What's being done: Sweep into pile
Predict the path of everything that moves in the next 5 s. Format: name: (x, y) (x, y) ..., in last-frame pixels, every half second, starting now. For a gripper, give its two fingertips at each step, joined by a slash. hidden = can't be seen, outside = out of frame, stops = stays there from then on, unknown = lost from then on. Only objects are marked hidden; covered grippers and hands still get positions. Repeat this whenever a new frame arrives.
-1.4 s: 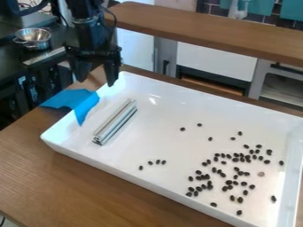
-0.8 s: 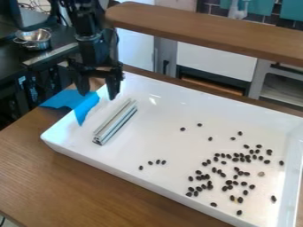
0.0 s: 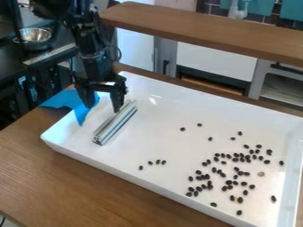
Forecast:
silver aluminum bar: (116, 122) (116, 123) (116, 123) (117, 133) (118, 147) (138, 156) (171, 168) (201, 182) (238, 207) (238, 204) (199, 116)
dark coffee beans: (226, 171) (226, 171) (226, 171) (226, 171) (226, 171) (226, 171) (228, 171) (235, 175) (253, 190) stops
black robot gripper: (90, 108)/(116, 113) (96, 115)/(118, 119) (103, 121)/(119, 125) (106, 132)/(121, 136) (108, 145)/(124, 151) (129, 152)/(145, 158) (161, 164)/(178, 171) (191, 178)/(210, 186) (226, 200)/(248, 209) (227, 199)/(250, 207) (185, 117)/(205, 120)

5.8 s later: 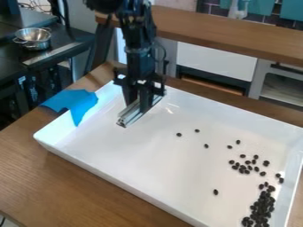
silver aluminum bar: (141, 107) (148, 121) (153, 130) (169, 136) (200, 152) (233, 175) (253, 189) (209, 161) (166, 134) (123, 106) (107, 113)
dark coffee beans: (253, 191) (253, 191) (253, 191) (254, 191) (255, 192) (261, 196) (266, 199) stops
black robot gripper: (130, 107)/(144, 113) (139, 120)/(153, 126) (145, 128)/(159, 134) (162, 133)/(176, 139) (194, 148)/(209, 155) (228, 169)/(246, 178) (247, 182)/(267, 190) (201, 156)/(219, 164) (156, 130)/(172, 137) (111, 105)/(125, 110) (97, 112)/(110, 117)

